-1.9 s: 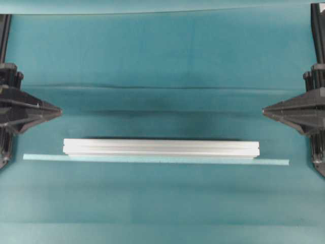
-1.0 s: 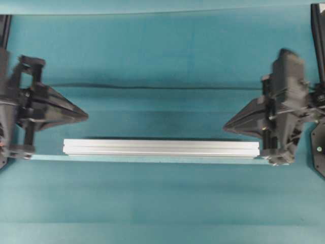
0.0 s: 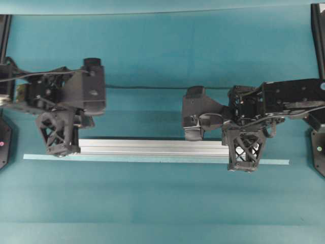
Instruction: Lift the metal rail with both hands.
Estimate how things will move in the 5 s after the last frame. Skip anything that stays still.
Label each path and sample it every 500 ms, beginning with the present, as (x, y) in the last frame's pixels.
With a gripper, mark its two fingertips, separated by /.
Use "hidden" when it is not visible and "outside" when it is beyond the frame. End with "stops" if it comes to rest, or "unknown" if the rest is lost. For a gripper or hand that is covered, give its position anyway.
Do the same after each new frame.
robot's left gripper: (102, 126)/(102, 126) (102, 128)/(102, 128) (110, 118)/(107, 151) (122, 125)/(119, 159) (124, 132)/(122, 165) (124, 133)/(122, 165) (123, 136)/(122, 167) (122, 137)/(121, 167) (121, 147)/(120, 158) (121, 147)/(121, 158) (119, 142)/(119, 155)
robot's right gripper: (224, 144)/(224, 142) (217, 142)/(218, 139) (217, 158)/(218, 124) (209, 158)/(212, 125) (204, 160)/(206, 128) (206, 164)/(208, 133) (205, 167)/(207, 136) (205, 166)/(207, 138) (206, 158)/(207, 146) (206, 159)/(206, 146) (209, 157)/(209, 143)

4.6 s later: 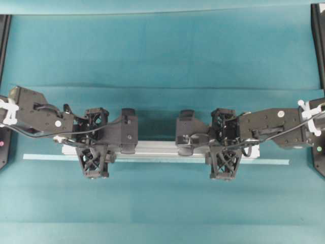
silver metal rail: (160, 149) (160, 143) (160, 137) (158, 129) (152, 117) (151, 106) (150, 100) (151, 100) (153, 112) (157, 133) (159, 140)
robot's left gripper: (121, 147)/(121, 159) (118, 141)/(118, 154) (113, 134)/(113, 147) (113, 126)/(114, 140) (106, 111)/(106, 128) (100, 101)/(100, 119) (97, 98)/(97, 116) (97, 98)/(98, 117) (102, 108)/(103, 124) (111, 128)/(111, 141) (117, 135)/(117, 148)
robot's right gripper: (205, 159)/(206, 147) (210, 155)/(210, 141) (211, 149)/(212, 134) (214, 142)/(215, 125) (219, 134)/(220, 116) (224, 125)/(225, 106) (222, 119)/(223, 99) (222, 119)/(223, 98) (214, 129)/(215, 111) (208, 144)/(209, 129) (205, 152)/(206, 138)

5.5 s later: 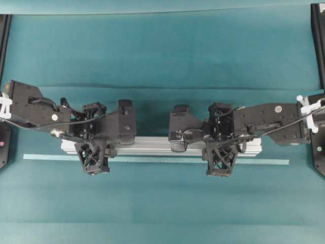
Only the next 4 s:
robot's left gripper: (118, 140)/(119, 152) (118, 142)/(119, 154) (120, 143)/(120, 154) (123, 145)/(123, 156) (122, 146)/(122, 157) (121, 146)/(121, 158) (119, 138)/(120, 168) (123, 126)/(124, 160) (119, 111)/(119, 148)
robot's right gripper: (204, 157)/(205, 144) (203, 159)/(203, 146) (203, 159)/(204, 146) (206, 159)/(207, 146) (204, 160)/(205, 147) (203, 169)/(205, 143) (203, 172)/(205, 143) (200, 163)/(202, 132) (204, 155)/(206, 120)

